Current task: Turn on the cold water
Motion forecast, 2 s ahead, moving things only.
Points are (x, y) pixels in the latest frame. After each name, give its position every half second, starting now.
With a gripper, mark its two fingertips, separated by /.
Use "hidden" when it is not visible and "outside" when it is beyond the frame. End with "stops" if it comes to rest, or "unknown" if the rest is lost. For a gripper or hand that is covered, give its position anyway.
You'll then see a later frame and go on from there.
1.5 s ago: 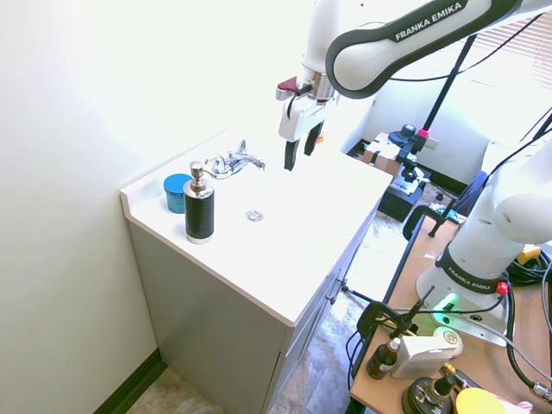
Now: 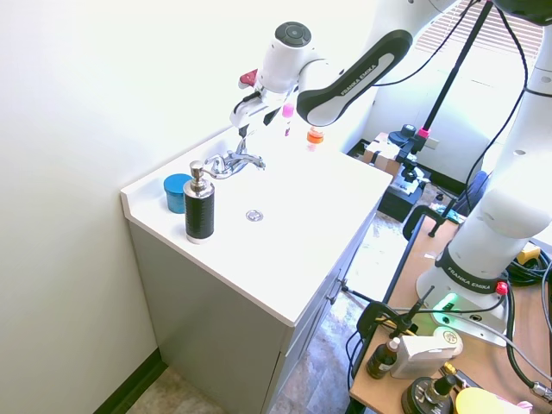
robot gripper: (243, 137)/(266, 125) (247, 135)/(270, 122) (255, 140)/(277, 129) (259, 140)/(282, 131) (259, 137)/(283, 128)

